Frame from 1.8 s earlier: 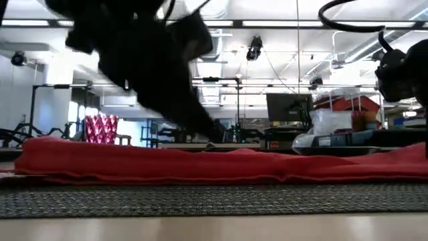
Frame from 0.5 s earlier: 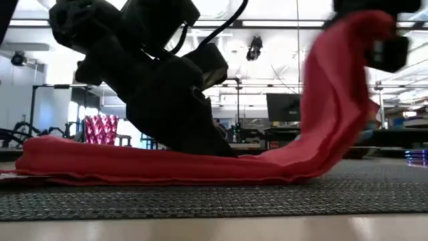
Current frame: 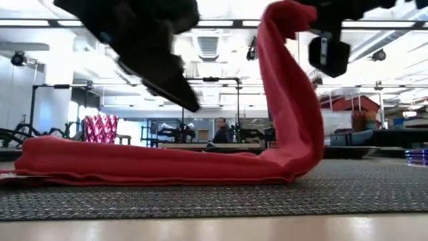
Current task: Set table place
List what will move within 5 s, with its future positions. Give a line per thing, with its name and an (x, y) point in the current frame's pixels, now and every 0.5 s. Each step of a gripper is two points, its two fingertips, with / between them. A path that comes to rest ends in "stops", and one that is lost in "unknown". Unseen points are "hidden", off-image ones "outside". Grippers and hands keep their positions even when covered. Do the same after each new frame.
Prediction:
red cloth napkin: (197, 131) (184, 134) (171, 139) (157, 144) (144, 149) (142, 159) (141, 161) (141, 162) (140, 164) stops
left gripper: (195, 112)/(199, 108) (152, 154)/(158, 152) (124, 148)/(129, 145) (95, 142)/(101, 139) (66, 136)/(72, 132) (66, 63)/(91, 62) (58, 99)/(80, 96) (51, 134)/(70, 131) (44, 170)/(59, 165) (96, 162)/(107, 159) (149, 154)/(154, 153)
right gripper: (294, 12)/(296, 21) (235, 13)/(237, 23) (191, 40)/(198, 49) (146, 66)/(159, 75) (102, 92)/(120, 102) (92, 40)/(112, 82) (130, 78)/(145, 107) (167, 116)/(177, 131) (205, 153)/(210, 155) (234, 154)/(239, 155) (264, 154)/(269, 155)

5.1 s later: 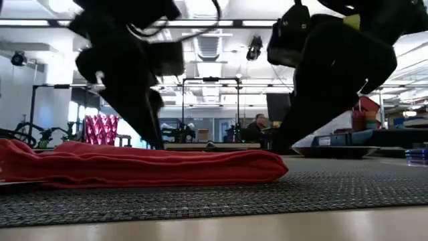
red cloth napkin: (142, 166) (152, 169) (156, 171) (152, 166) (131, 164) (107, 163) (104, 174) (101, 172) (100, 181) stops
gray woven placemat: (211, 189) (214, 196) stops
left gripper: (159, 153)/(164, 151) (158, 157)/(164, 156) (149, 163)/(161, 162) (146, 148)/(155, 146) (129, 142)/(136, 139) (109, 140)/(114, 137) (92, 161)/(103, 157) (77, 142)/(99, 144) (86, 110)/(124, 104) (192, 89)/(216, 74) (209, 147)/(221, 146)
right gripper: (270, 154)/(275, 155) (276, 161)/(281, 163) (274, 163)/(280, 165) (271, 165)/(276, 167) (268, 166)/(274, 169) (265, 167)/(272, 172) (270, 168)/(276, 173) (270, 165)/(277, 173) (282, 142)/(289, 149) (323, 134)/(330, 137) (352, 166)/(361, 171)

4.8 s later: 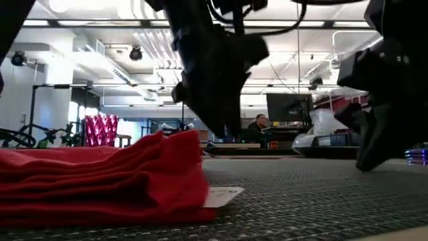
red cloth napkin: (102, 181) (97, 182) (94, 181) (92, 179) (91, 177) (83, 174) (69, 169) stops
iridescent blue fork: (417, 157) (417, 157) (417, 157) (417, 157) (417, 157) (417, 157) (417, 157) (415, 155) (408, 147) (402, 140) (368, 107)
left gripper: (221, 139)/(237, 137) (192, 158)/(201, 158) (169, 166)/(175, 165) (150, 164)/(157, 163) (132, 162)/(139, 161) (132, 141)/(138, 139) (145, 107)/(151, 103) (144, 103)/(151, 99) (147, 105)/(154, 101) (151, 107)/(157, 103) (167, 95)/(173, 87)
right gripper: (356, 166)/(364, 171) (347, 166)/(355, 171) (351, 166)/(359, 170) (365, 166)/(374, 169) (379, 166)/(388, 168) (398, 148)/(406, 150) (419, 117)/(427, 120) outside outside outside (342, 92)/(347, 93)

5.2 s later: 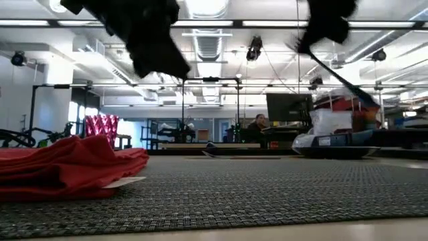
iridescent blue fork: (334, 75) (266, 39) (219, 30) (221, 23) (213, 13) hidden hidden hidden hidden hidden (205, 12)
left gripper: (184, 80)/(190, 69) (217, 43)/(218, 26) (234, 34)/(235, 13) (233, 25)/(234, 17) (229, 9)/(231, 4) outside outside outside outside outside (185, 10)/(179, 0)

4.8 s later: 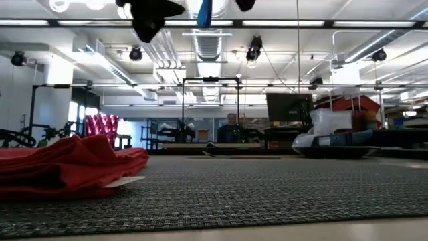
iridescent blue fork: (205, 12) hidden hidden hidden hidden hidden (40, 108) (37, 120) hidden hidden hidden
left gripper: (185, 10)/(179, 0) outside outside outside outside outside (0, 109)/(0, 108) (2, 125)/(4, 124) (14, 156)/(23, 156) (35, 163)/(64, 160) (83, 139)/(106, 137)
right gripper: outside outside outside outside outside outside (314, 104)/(321, 102) (317, 105)/(324, 104) (327, 109)/(333, 111) (327, 109)/(333, 111) (313, 103)/(318, 106)

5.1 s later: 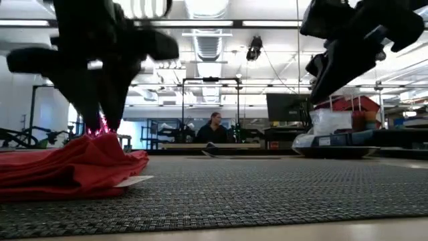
left gripper: (94, 133)/(114, 132) (90, 159)/(99, 159) (94, 159)/(102, 159) (90, 161)/(97, 161) (86, 161)/(94, 161) (86, 157)/(93, 157) (76, 156)/(83, 156) (68, 156)/(82, 155) (72, 130)/(97, 125) (88, 103)/(113, 95) (104, 126)/(121, 121)
right gripper: (310, 101)/(314, 104) (308, 133)/(314, 137) (308, 137)/(314, 141) (310, 139)/(317, 142) (310, 139)/(317, 142) (310, 139)/(317, 142) (310, 139)/(317, 142) (310, 139)/(317, 142) (307, 134)/(314, 137) (304, 132)/(311, 135) (310, 145)/(319, 146)

